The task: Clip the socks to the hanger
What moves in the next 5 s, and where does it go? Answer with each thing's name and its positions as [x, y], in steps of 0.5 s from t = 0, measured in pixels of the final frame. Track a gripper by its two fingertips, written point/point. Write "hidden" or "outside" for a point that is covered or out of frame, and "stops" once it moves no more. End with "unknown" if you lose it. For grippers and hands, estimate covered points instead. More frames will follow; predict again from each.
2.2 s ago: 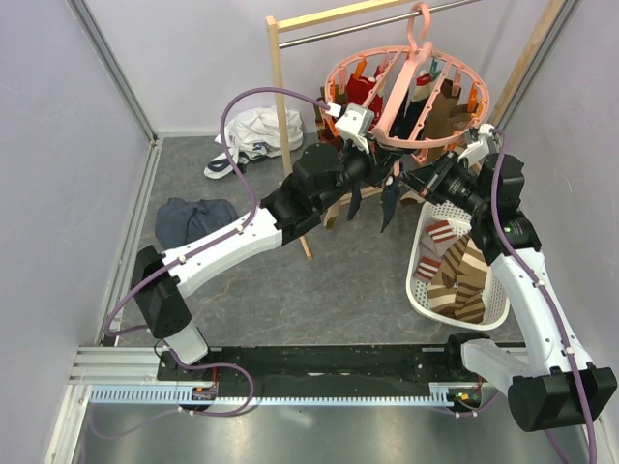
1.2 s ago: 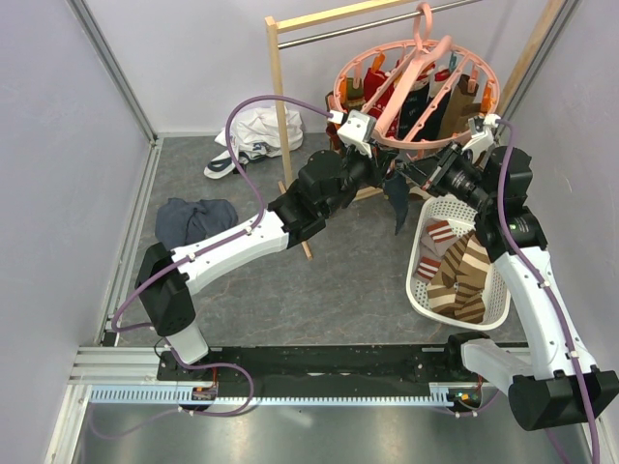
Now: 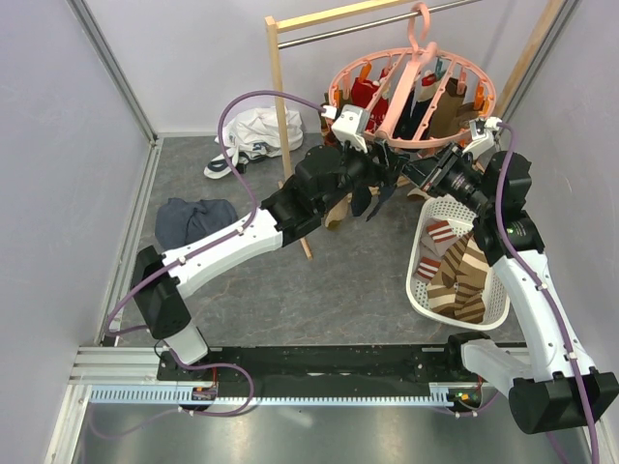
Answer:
dark navy sock: [386, 192] [389, 192] [379, 193] [374, 191] [376, 191] [371, 192] [366, 197] [362, 194] hidden hidden hidden
robot's left gripper: [383, 147]/[407, 155] [369, 148]/[398, 156] [347, 144]/[375, 151] [337, 143]/[366, 150] [345, 151]/[372, 161] [357, 158]/[383, 169] [380, 152]/[403, 162] [387, 157]/[408, 165] [389, 153]/[408, 158] [400, 154]/[401, 154] [402, 150]/[402, 150]
robot's right gripper: [397, 165]/[399, 166] [402, 181]/[416, 179] [408, 176]/[425, 172] [407, 168]/[426, 161] [404, 163]/[412, 159] [403, 166]/[404, 166] [399, 170]/[400, 170] [397, 173]/[398, 172] [394, 171]/[395, 171] [396, 173]/[398, 172] [397, 200]/[417, 194]

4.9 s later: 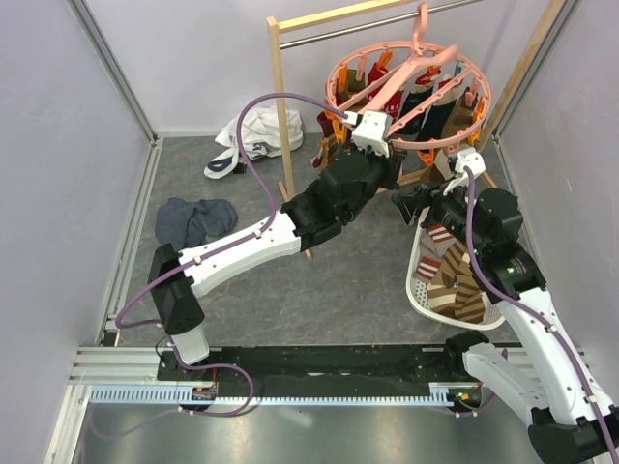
grey sock with red-striped cuff: [445, 239] [445, 239] [445, 239] [444, 238] [443, 237] [441, 242] [438, 247] [437, 247] [436, 241] [432, 235] [418, 231]
robot's right gripper: [394, 195]/[414, 188] [418, 238]/[442, 241] [444, 244]/[456, 251] [442, 234]/[450, 239] [445, 228]/[445, 228] [439, 245]/[443, 248] [442, 231]/[448, 235] [439, 244]/[440, 244] [443, 228]/[443, 228] [441, 223]/[441, 223] [425, 212]/[425, 212]

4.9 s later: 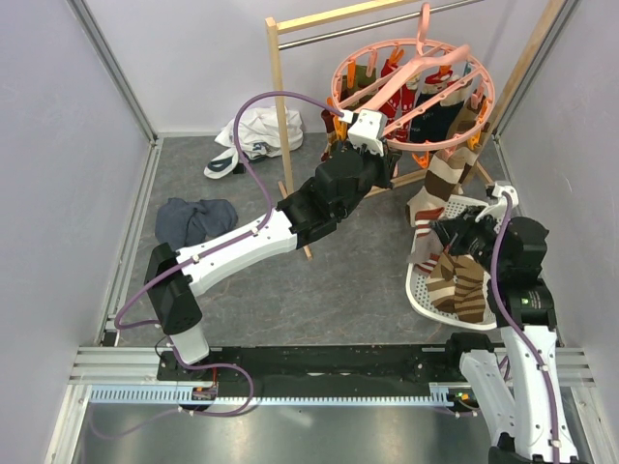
grey sock with red-striped cuff: [425, 236] [403, 219] [380, 216] [380, 217] [384, 219] [381, 217] stops
robot's right gripper: [432, 221]/[432, 221] [407, 193]/[407, 193] [393, 195]/[393, 195] [392, 189]/[392, 189] [392, 186]/[392, 186] [393, 184]/[393, 184] [394, 184]/[394, 184] [394, 182]/[394, 182] stops

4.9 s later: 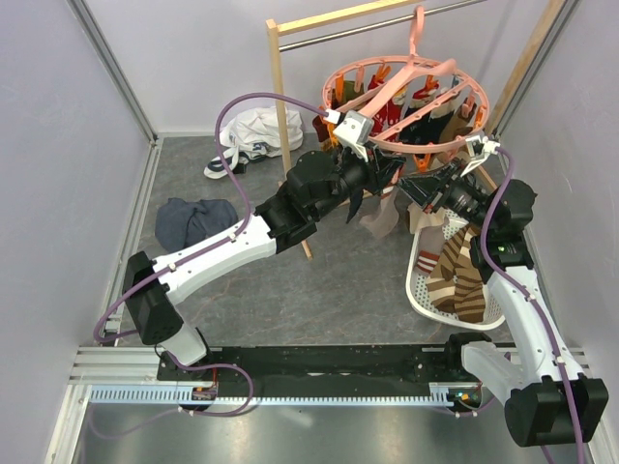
dark navy sock: [355, 193] [365, 186] [358, 188] [342, 180] [336, 176] [333, 175] [337, 171] [341, 183] [343, 181] [344, 189] hidden
grey sock with red-striped cuff: [382, 214] [381, 211] [394, 194] [352, 209] [360, 191] [351, 189] [359, 184] [361, 195] [367, 194] [367, 197] [349, 193]
robot's left gripper: [400, 155]/[404, 158] [391, 151]/[414, 165] [370, 145]/[396, 157] [354, 143]/[379, 152] [349, 138]/[375, 147] [342, 141]/[368, 150] [333, 142]/[359, 151] [338, 149]/[364, 160] [353, 159]/[377, 171] [362, 165]/[387, 176] [372, 163]/[397, 171]
robot's right gripper: [395, 179]/[395, 179] [396, 178]/[397, 177] [411, 184]/[430, 179] [408, 171]/[424, 164] [396, 167]/[407, 158] [383, 170]/[392, 161] [383, 168]/[393, 160] [384, 174]/[396, 165] [386, 168]/[389, 166] [382, 176]/[384, 174] [373, 182]/[375, 180]

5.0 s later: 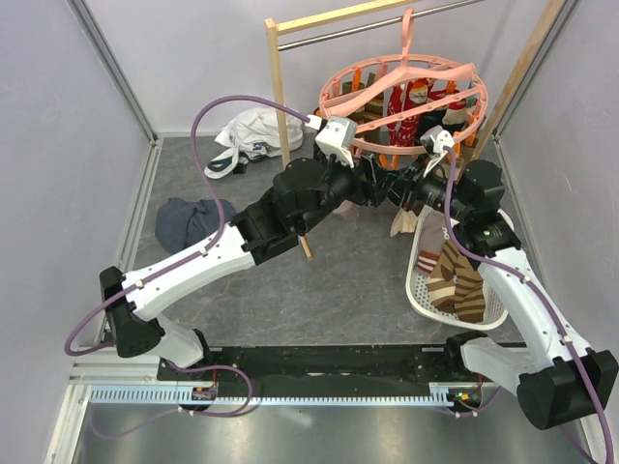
grey sock with red-striped cuff: [430, 245] [430, 245] [430, 245] [430, 245] [430, 245] [430, 245] [430, 244] [430, 242] [432, 235] [434, 229] [425, 222]
robot's left gripper: [372, 163]/[397, 171] [374, 155]/[397, 161] [375, 155]/[393, 157] [386, 157]/[386, 157] stops
robot's right gripper: [373, 182]/[375, 180] [368, 183]/[371, 181] [367, 182]/[369, 180] [366, 186]/[371, 182] [396, 207]/[416, 202] [424, 238]/[440, 241] [425, 256]/[431, 260] [428, 258]/[428, 258] [435, 243]/[435, 243] [446, 223]/[446, 223] [437, 219]/[437, 219]

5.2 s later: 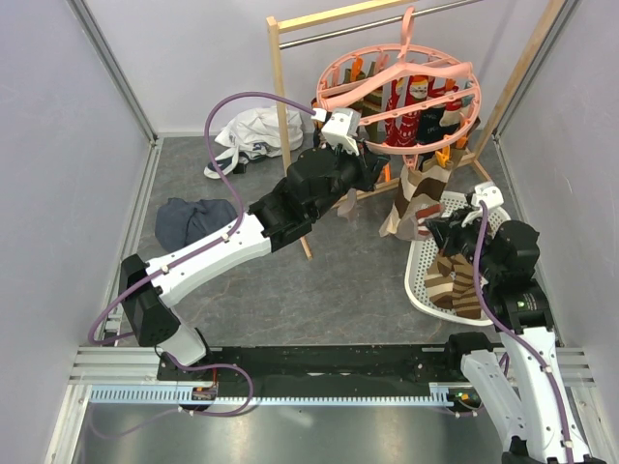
grey sock with red-striped cuff: [348, 194] [350, 194] [352, 195] [355, 196] [352, 193] [354, 194] [355, 196] [355, 196] [354, 197] [364, 189] [375, 198]
grey sock with red-striped cuff: [419, 218] [399, 217] [387, 211] [375, 205] [371, 206] [370, 206] [371, 207] [371, 208] [371, 209] [391, 209] [401, 213]
robot's left gripper: [386, 155]/[386, 155] [391, 154]/[392, 154] [394, 154]/[394, 155] [394, 154]/[395, 154] [395, 154]/[395, 154] [396, 155]/[397, 155] [396, 155]/[396, 155] [395, 156]/[396, 156] [384, 154]/[409, 163] [347, 153]/[378, 164] [260, 188]/[297, 195]
robot's right gripper: [426, 220]/[426, 220] [398, 217]/[398, 217] [394, 195]/[394, 195] [391, 191]/[391, 191] [389, 194]/[389, 194] [389, 194]/[389, 194] [392, 189]/[392, 189] [393, 186]/[393, 186] [394, 185]/[397, 182] [403, 197]/[431, 184] [456, 212]/[495, 210]

